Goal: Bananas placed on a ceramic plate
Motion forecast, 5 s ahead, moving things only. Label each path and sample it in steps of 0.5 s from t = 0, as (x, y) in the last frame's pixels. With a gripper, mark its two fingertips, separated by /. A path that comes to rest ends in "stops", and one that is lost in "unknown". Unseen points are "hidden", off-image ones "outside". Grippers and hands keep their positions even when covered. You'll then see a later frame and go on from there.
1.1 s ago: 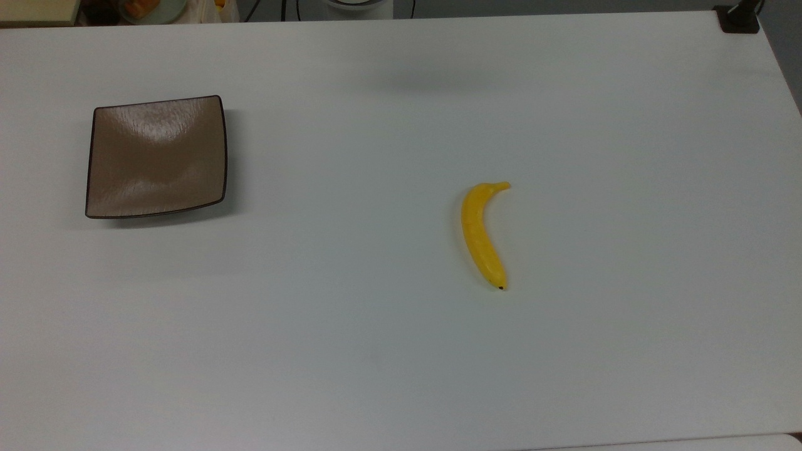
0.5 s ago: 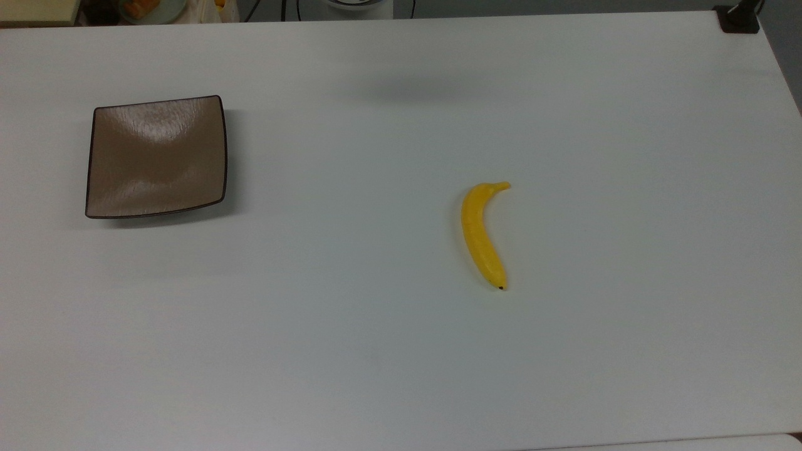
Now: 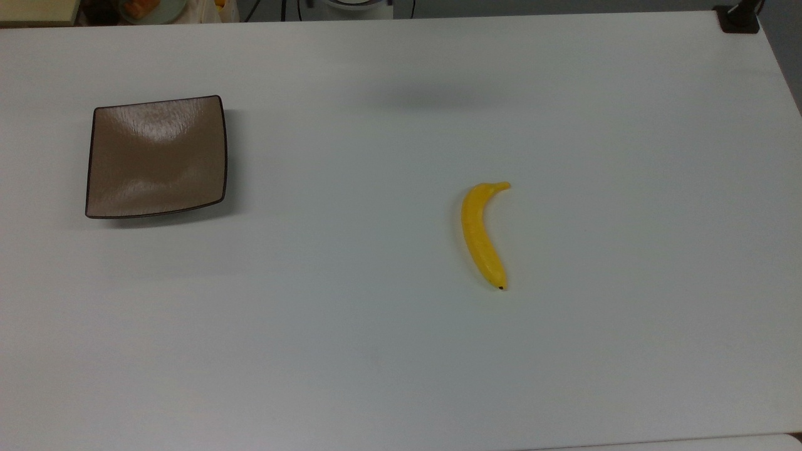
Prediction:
yellow banana: (479, 233) (479, 233) (479, 233) (479, 233) (479, 233) (479, 233) (479, 233) (481, 234) (477, 213) (421, 110) (295, 8)
black two-finger gripper: outside (441, 32)/(522, 31) (449, 110)/(524, 115) (463, 175)/(532, 183) (462, 226)/(525, 236) (455, 234)/(514, 242) (453, 236)/(500, 242) (460, 236)/(493, 240) (458, 214)/(484, 215) (400, 116)/(431, 113) (272, 16)/(308, 10)

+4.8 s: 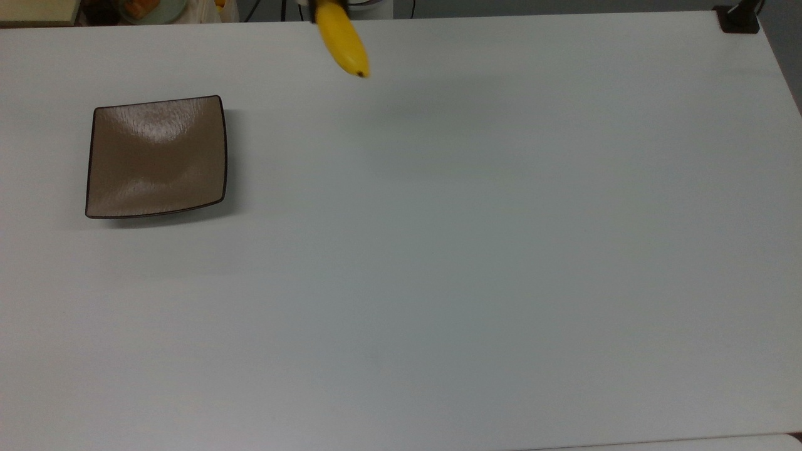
yellow banana: (337, 13) (213, 8) (128, 43) (107, 102) (132, 143) (150, 154) (158, 157) stops
black two-finger gripper: (313, 21)/(348, 16) (191, 16)/(226, 9) (106, 58)/(137, 52) (86, 116)/(114, 110) (112, 154)/(139, 149) (132, 166)/(158, 161) (139, 168)/(165, 163) (144, 170)/(170, 165) (138, 173)/(178, 161) (116, 168)/(174, 152) (99, 43)/(173, 25)

